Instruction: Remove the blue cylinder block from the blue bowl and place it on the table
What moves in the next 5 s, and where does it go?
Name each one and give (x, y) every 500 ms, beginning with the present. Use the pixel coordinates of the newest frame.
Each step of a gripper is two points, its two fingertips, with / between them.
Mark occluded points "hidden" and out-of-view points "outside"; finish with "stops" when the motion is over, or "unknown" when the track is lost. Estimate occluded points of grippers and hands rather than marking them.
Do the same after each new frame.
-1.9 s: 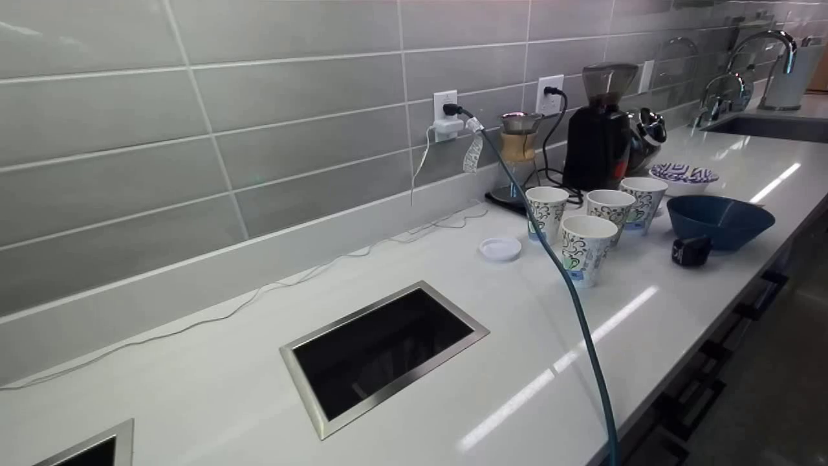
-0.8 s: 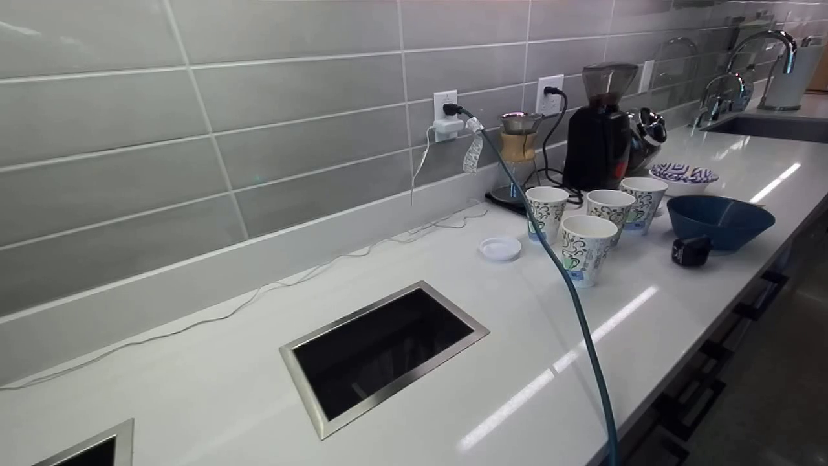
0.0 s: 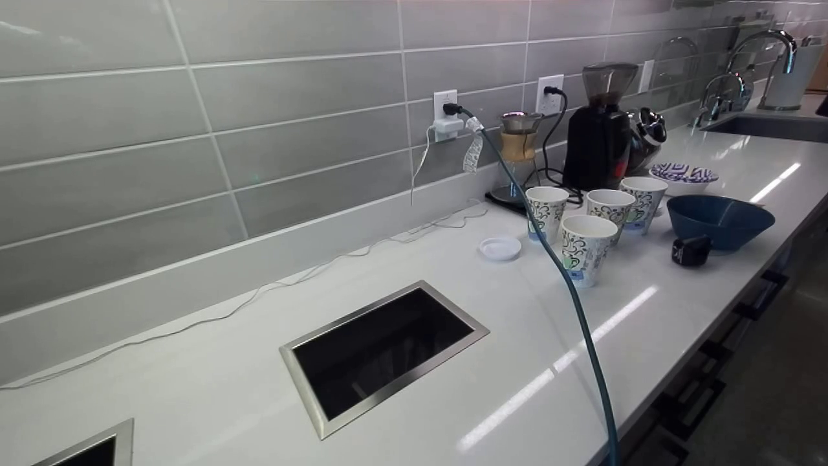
gripper: outside (824, 123)/(771, 118) (785, 158)/(733, 151) (778, 173)/(726, 165) (763, 180)/(713, 172) (737, 204)/(690, 198) (742, 216)/(694, 212) (743, 230)/(694, 226) (738, 237)/(691, 233) (728, 239)/(695, 236) (736, 230)/(702, 226)

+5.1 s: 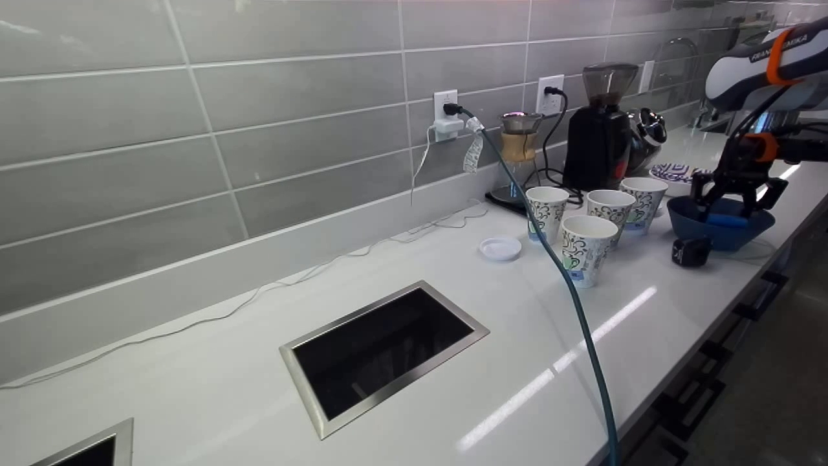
blue cylinder block: (727, 221) (728, 212) (716, 217) (713, 216) (708, 223) (690, 232) (672, 237) (654, 241) (659, 244) (661, 246) (656, 250)
gripper: (739, 227)/(704, 224) (744, 215)/(708, 212) (724, 225)/(691, 224) (723, 216)/(689, 215) (715, 213)/(686, 216) (699, 230)/(673, 236) (698, 229)/(673, 237) (648, 234)/(631, 248) (656, 236)/(641, 251) (658, 239)/(646, 254) (649, 234)/(637, 252)

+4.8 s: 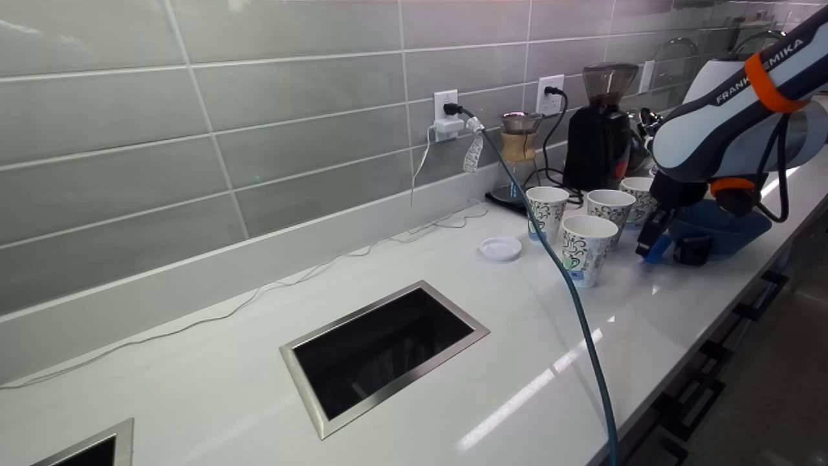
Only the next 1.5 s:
gripper: (652, 237)/(641, 254) (651, 225)/(636, 247) (695, 204)/(669, 220) (766, 139)/(721, 142)

